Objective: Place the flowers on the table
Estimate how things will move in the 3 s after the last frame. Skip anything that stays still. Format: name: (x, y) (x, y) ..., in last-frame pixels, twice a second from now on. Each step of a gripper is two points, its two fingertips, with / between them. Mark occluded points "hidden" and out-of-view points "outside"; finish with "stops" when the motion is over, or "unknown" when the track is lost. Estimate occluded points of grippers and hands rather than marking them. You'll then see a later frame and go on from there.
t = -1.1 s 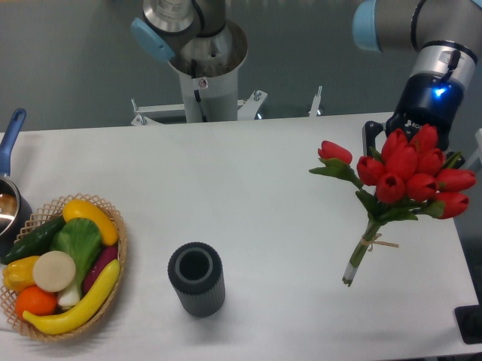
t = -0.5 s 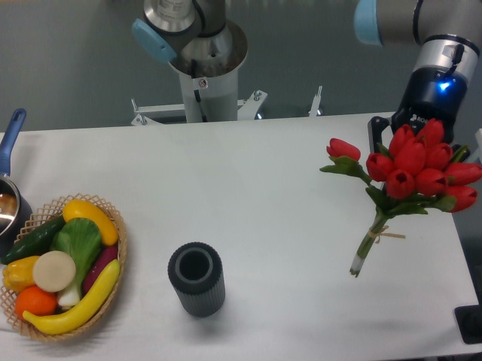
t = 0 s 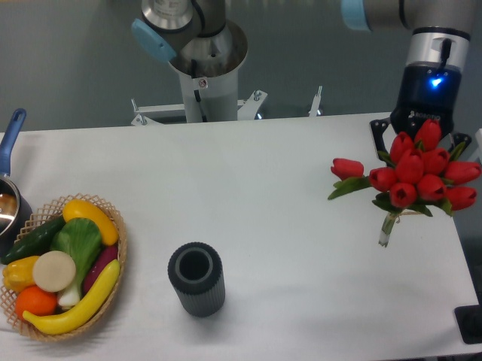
red tulip bouquet: (408, 180) (376, 215) (349, 238) (331, 250) (328, 254) (325, 259) (325, 259)
gripper: (418, 194)/(393, 190) (391, 212)/(368, 209) (371, 226)/(354, 219) (349, 239)/(334, 230) (343, 250)/(315, 231) (396, 237)/(351, 218) (441, 195)/(393, 174)

